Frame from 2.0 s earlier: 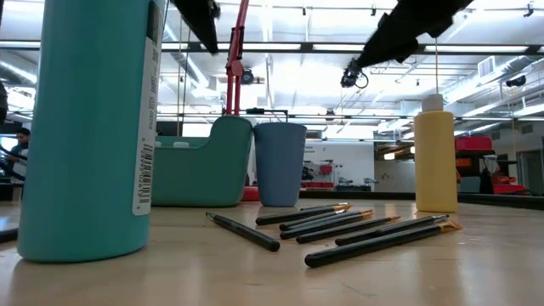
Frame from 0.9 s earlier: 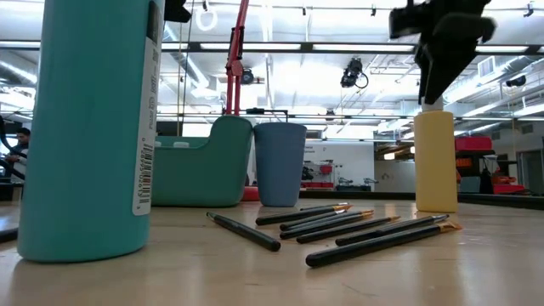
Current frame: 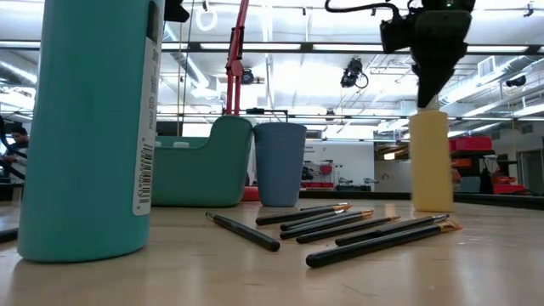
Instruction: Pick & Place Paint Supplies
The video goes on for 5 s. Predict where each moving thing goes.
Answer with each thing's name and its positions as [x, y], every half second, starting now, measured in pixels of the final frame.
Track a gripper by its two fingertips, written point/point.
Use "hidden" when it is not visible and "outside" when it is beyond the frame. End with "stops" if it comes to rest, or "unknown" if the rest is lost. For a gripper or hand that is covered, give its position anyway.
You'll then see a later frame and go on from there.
yellow paint bottle: [431, 156] [327, 58] [248, 79] [219, 122] [220, 132] [224, 110] [227, 88] [247, 105] [272, 131] [284, 146] [295, 146]
robot's left gripper: [191, 18]/[187, 3] [191, 18]/[187, 3] outside outside outside outside outside outside outside outside outside
robot's right gripper: [420, 106]/[420, 109] [343, 4]/[340, 16] [245, 17]/[245, 23] [229, 87]/[228, 90] [232, 112]/[229, 113] [232, 116]/[229, 116] [244, 63]/[241, 65] outside [311, 68]/[298, 75] [308, 90]/[295, 94] [304, 83]/[290, 86]

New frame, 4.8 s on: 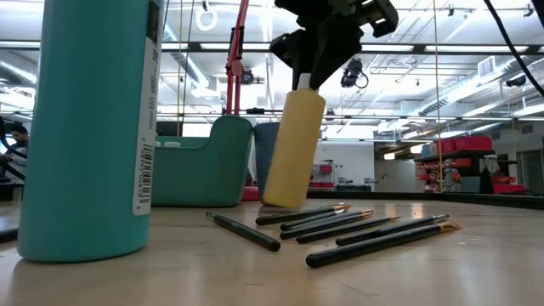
yellow paint bottle: [295, 145] [296, 147] [297, 149] [297, 149] [297, 149] [295, 149] [296, 149] [299, 150] [298, 144] [279, 97] [230, 41]
robot's left gripper: outside outside outside outside [285, 17]/[289, 4] [309, 84]/[317, 78] [307, 85]/[316, 81] [300, 98]/[313, 93] [305, 104]/[316, 101] [303, 37]/[311, 27] outside
robot's right gripper: [312, 84]/[298, 88] [301, 84]/[285, 88] [294, 58]/[282, 62] [360, 0]/[346, 12] [400, 33]/[383, 45] [415, 50]/[396, 62] stops

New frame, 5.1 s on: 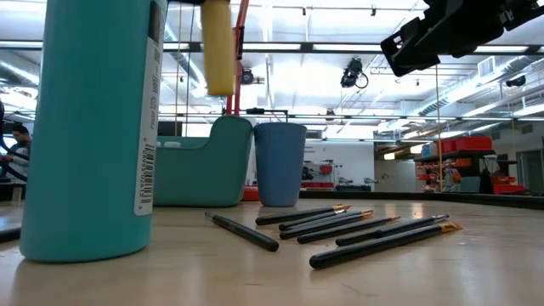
yellow paint bottle: [218, 43] [213, 122] [207, 149] stops
teal paint bottle: [94, 115] [94, 115] [94, 115] [94, 115] [94, 115] [94, 115] [94, 115] [86, 115] [64, 115] [60, 115] [60, 115]
robot's left gripper: [220, 5]/[230, 0] [222, 85]/[234, 84] [211, 108]/[223, 109] [202, 112]/[218, 113] [206, 99]/[222, 100] [210, 47]/[218, 34] outside outside outside outside outside
robot's right gripper: [416, 52]/[397, 62] [416, 52]/[397, 62] [419, 55]/[399, 65] [418, 54]/[398, 63] [417, 53]/[397, 62] [415, 49]/[395, 59] [408, 36]/[389, 47] [405, 29]/[386, 40] [404, 29]/[385, 39] [404, 2]/[383, 14] [405, 2]/[384, 13]

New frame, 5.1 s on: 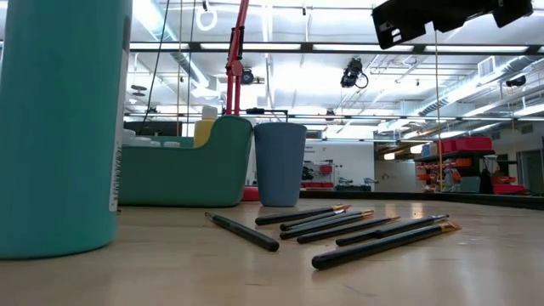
teal paint bottle: [60, 115] [62, 115] [65, 115] [76, 113] [99, 111] [134, 100] [168, 55] [179, 103] [184, 142] [180, 148] [179, 149]
robot's left gripper: outside outside outside outside [159, 31]/outside outside outside [197, 70]/[201, 68] [194, 109]/[200, 108] [193, 108]/[199, 108] [192, 99]/[201, 100]
robot's right gripper: [405, 2]/[384, 14] [405, 3]/[384, 15] [406, 3]/[384, 15] [406, 4]/[384, 15] [406, 5]/[385, 16] [406, 5]/[385, 16] [407, 8]/[385, 18] [409, 14]/[387, 23] stops

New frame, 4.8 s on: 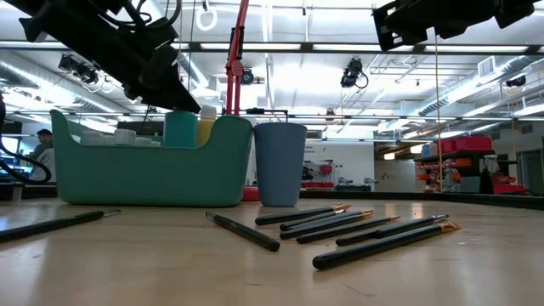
robot's left gripper: [191, 108]/[199, 107] [206, 50]/[216, 48] [214, 35]/[220, 28] [226, 38]/[234, 30] [231, 27]/[239, 16] [235, 10]/outside [236, 10]/outside [236, 10]/outside [236, 11]/outside [242, 2]/outside [242, 1]/outside
robot's right gripper: [409, 15]/[387, 24] outside/[371, 6] outside outside outside outside outside outside outside outside outside

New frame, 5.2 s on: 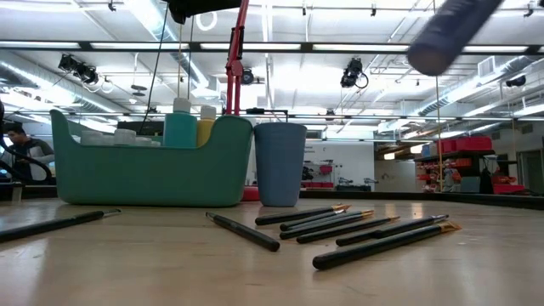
purple paint bottle: [466, 12] [351, 29] [258, 122] [263, 138] [264, 144] [264, 144] [264, 144] [264, 144] [268, 144] [268, 142] [236, 87]
robot's left gripper: [242, 1]/outside [242, 1]/outside outside outside outside [243, 6]/outside [273, 72]/[282, 60] [272, 86]/[284, 74] [272, 99]/[284, 88] [279, 95]/[286, 89] [253, 38]/[256, 28]
robot's right gripper: outside outside [206, 44]/[208, 51] [210, 76]/[212, 81] [209, 42]/[212, 56] outside outside/[341, 7] outside/[342, 1] stops

